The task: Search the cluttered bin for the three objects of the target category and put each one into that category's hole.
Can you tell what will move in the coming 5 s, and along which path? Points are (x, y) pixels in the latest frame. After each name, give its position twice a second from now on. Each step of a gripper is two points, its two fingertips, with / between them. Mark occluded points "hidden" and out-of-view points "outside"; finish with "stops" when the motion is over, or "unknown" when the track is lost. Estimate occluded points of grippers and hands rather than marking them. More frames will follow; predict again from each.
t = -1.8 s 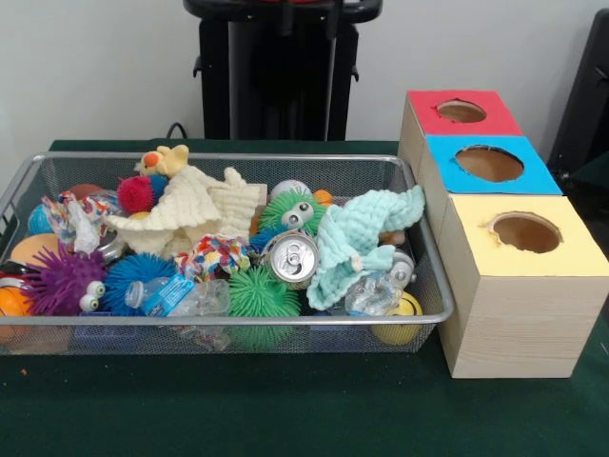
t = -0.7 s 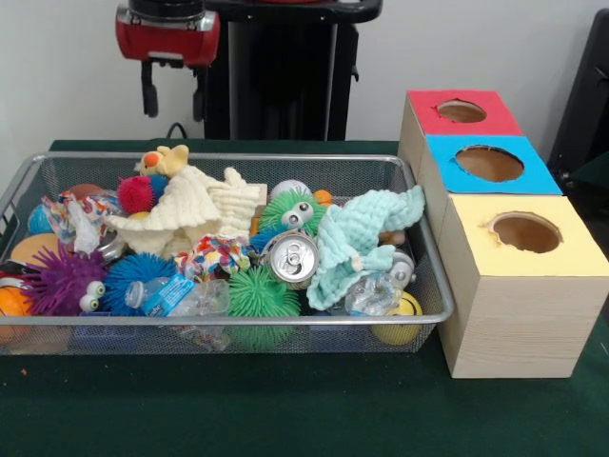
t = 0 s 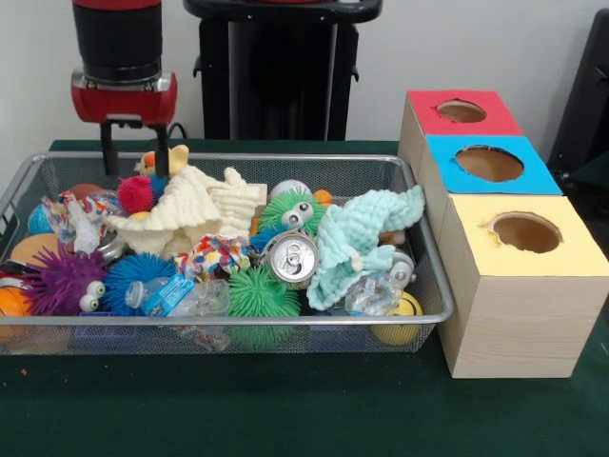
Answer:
gripper: (152, 178)/(115, 177) (140, 199)/(105, 200) (128, 200)/(93, 201) (128, 190)/(94, 191) (144, 181)/(110, 182) (176, 178)/(144, 182) (175, 179)/(145, 183) (169, 183)/(139, 186) (156, 183)/(144, 184) (154, 186)/(153, 186) (153, 185)/(152, 185)

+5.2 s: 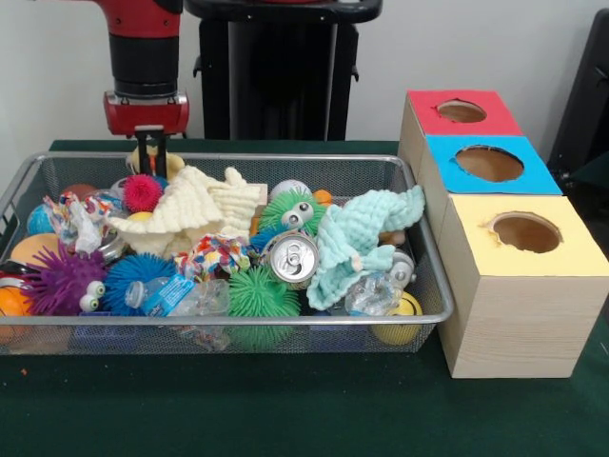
yellow plush toy: (155, 164) (166, 145) (193, 134) (230, 114) (270, 87) (322, 63) (376, 64) (427, 96) (447, 119) (437, 122) (414, 118)
multicolored spiky caterpillar toy: (156, 191) (160, 183) (177, 171) (215, 153) (258, 136) (314, 119) (365, 123) (419, 149) (439, 161) (429, 158) (400, 162)
gripper: (151, 180)/(150, 180) (159, 162)/(159, 162) (186, 152)/(185, 152) (225, 134)/(224, 134) (263, 107)/(262, 107) (310, 83)/(309, 83) (372, 88)/(371, 88) (435, 130)/(435, 130) (449, 149)/(448, 149) (435, 153)/(434, 153) (411, 144)/(410, 144)

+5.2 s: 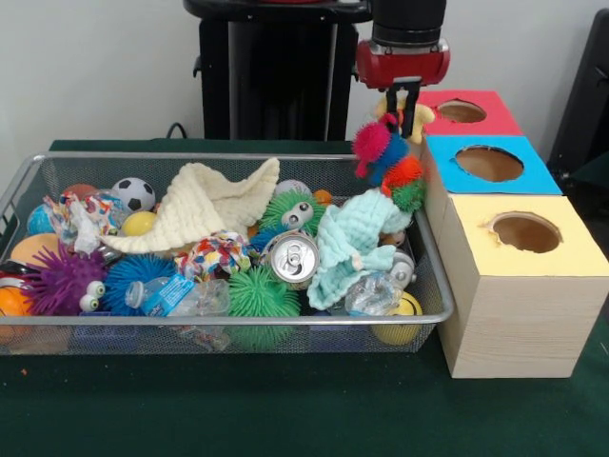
yellow plush toy: (404, 116) (392, 96) (399, 92) (399, 94) (400, 93) (401, 87) (404, 86) (409, 89) (412, 87) (418, 84) (424, 82)
multicolored spiky caterpillar toy: (388, 164) (376, 142) (388, 138) (389, 140) (389, 139) (389, 133) (390, 131) (393, 136) (396, 134) (401, 131) (400, 129)
gripper: (405, 142)/(404, 142) (385, 119)/(385, 119) (394, 112)/(393, 112) (395, 121)/(394, 121) (396, 118)/(395, 118) (395, 105)/(394, 105) (396, 102)/(395, 102) (405, 113)/(404, 113) (409, 112)/(408, 112) (416, 106)/(416, 106) (419, 105)/(418, 105)

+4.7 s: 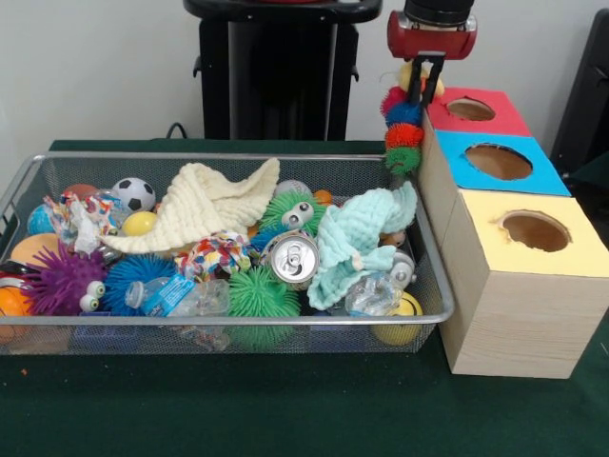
yellow plush toy: (420, 82) (427, 83) (445, 87) (451, 93) (448, 103) (445, 108) (450, 108) (455, 106) stops
multicolored spiky caterpillar toy: (402, 129) (399, 129) (406, 129) (425, 140) (425, 145) (425, 145) (427, 140) (423, 127) (380, 160) (349, 189) (350, 189)
gripper: (417, 105)/(417, 105) (423, 107)/(423, 107) (433, 109)/(432, 109) (441, 114)/(440, 114) (438, 132)/(437, 132) (436, 139)/(435, 139) (442, 134)/(441, 134) (445, 128)/(444, 128) (452, 128)/(437, 128) (460, 128)/(430, 128) (461, 128)/(431, 128)

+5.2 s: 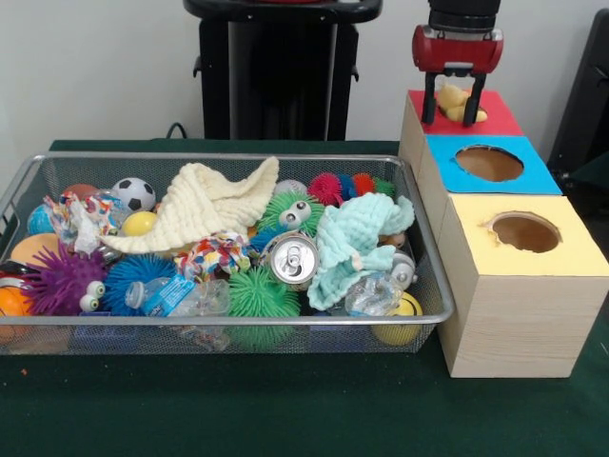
gripper: (461, 125)/(431, 125) (458, 103)/(429, 103) (456, 92)/(426, 92) (470, 92)/(440, 92) (473, 103)/(446, 103) (466, 117)/(438, 117) (466, 114)/(437, 113) (474, 92)/(444, 91) (479, 83)/(448, 82) (471, 84)/(440, 83) (455, 84)/(455, 84)

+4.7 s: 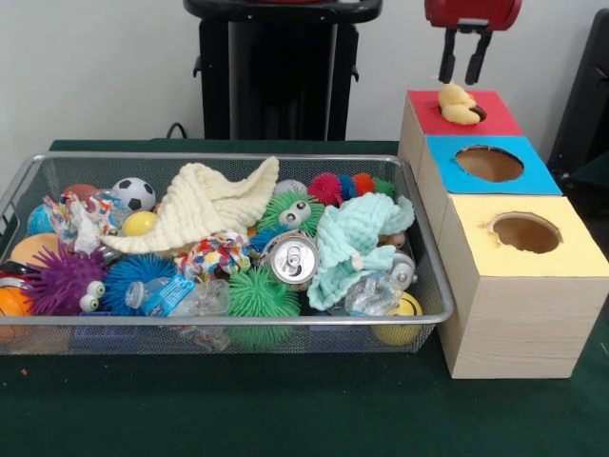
gripper: (463, 84)/(448, 83) (456, 83)/(456, 83) (452, 89)/(452, 89) (432, 122)/(432, 122) (435, 128)/(435, 128) (467, 120)/(467, 120) (488, 110)/(488, 110) (474, 106)/(474, 106) (448, 102)/(448, 102) (423, 113)/(423, 113) (423, 112)/(423, 112)

